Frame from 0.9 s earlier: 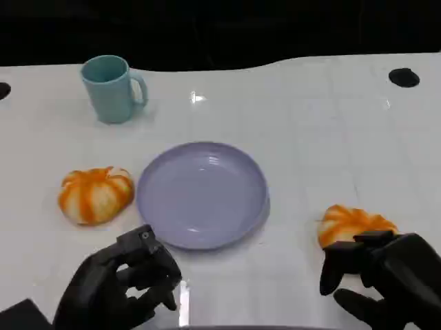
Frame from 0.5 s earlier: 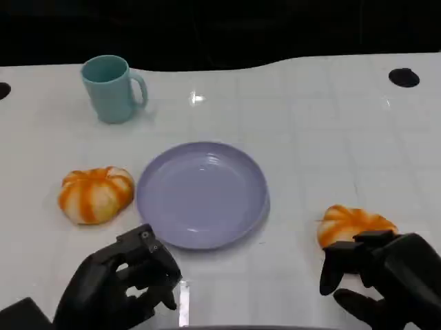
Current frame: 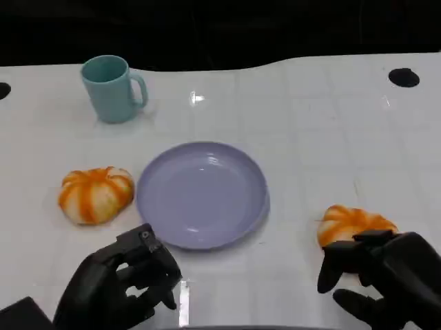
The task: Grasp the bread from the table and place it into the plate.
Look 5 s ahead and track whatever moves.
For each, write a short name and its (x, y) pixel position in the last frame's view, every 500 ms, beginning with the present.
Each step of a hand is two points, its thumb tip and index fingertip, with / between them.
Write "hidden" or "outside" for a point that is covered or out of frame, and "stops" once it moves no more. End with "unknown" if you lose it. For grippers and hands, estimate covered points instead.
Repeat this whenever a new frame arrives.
orange striped bread: (358, 239) (358, 239) (358, 239) (358, 239) (354, 236) (345, 221) (336, 206) (284, 192) (232, 178) (218, 192) (207, 204)
left robot hand: (174, 307)/(177, 278) (172, 305)/(174, 275) (173, 305)/(176, 275) (176, 305)/(179, 274) (176, 307)/(179, 276) (176, 307)/(179, 276) (176, 307)/(179, 276) (180, 309)/(183, 278) (183, 311)/(187, 280) (186, 314)/(191, 283) (188, 316)/(195, 286)
right robot hand: (333, 294)/(321, 291) (360, 271)/(330, 231) (368, 280)/(336, 194) (361, 279)/(330, 202) (345, 275)/(320, 210) (336, 255)/(315, 205) (326, 236)/(309, 201) (275, 222)/(256, 188) (225, 208)/(204, 175) (223, 199)/(197, 154) (228, 198)/(197, 142)

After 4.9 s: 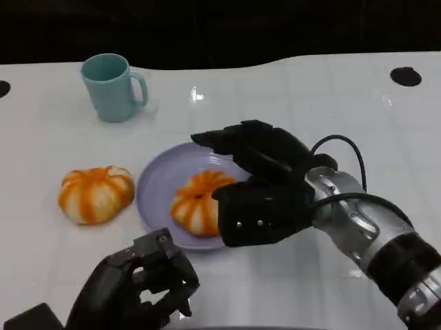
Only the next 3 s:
left robot hand: (188, 316)/(195, 285) (188, 317)/(195, 287) (188, 319)/(196, 289) (188, 318)/(194, 287) (184, 317)/(190, 286) (178, 315)/(183, 285) (176, 313)/(181, 283)
right robot hand: (222, 192)/(191, 137) (251, 223)/(223, 163) (280, 255)/(255, 190) (317, 268)/(297, 246) (340, 279)/(324, 283) (342, 284)/(326, 286) (342, 283)/(325, 285)

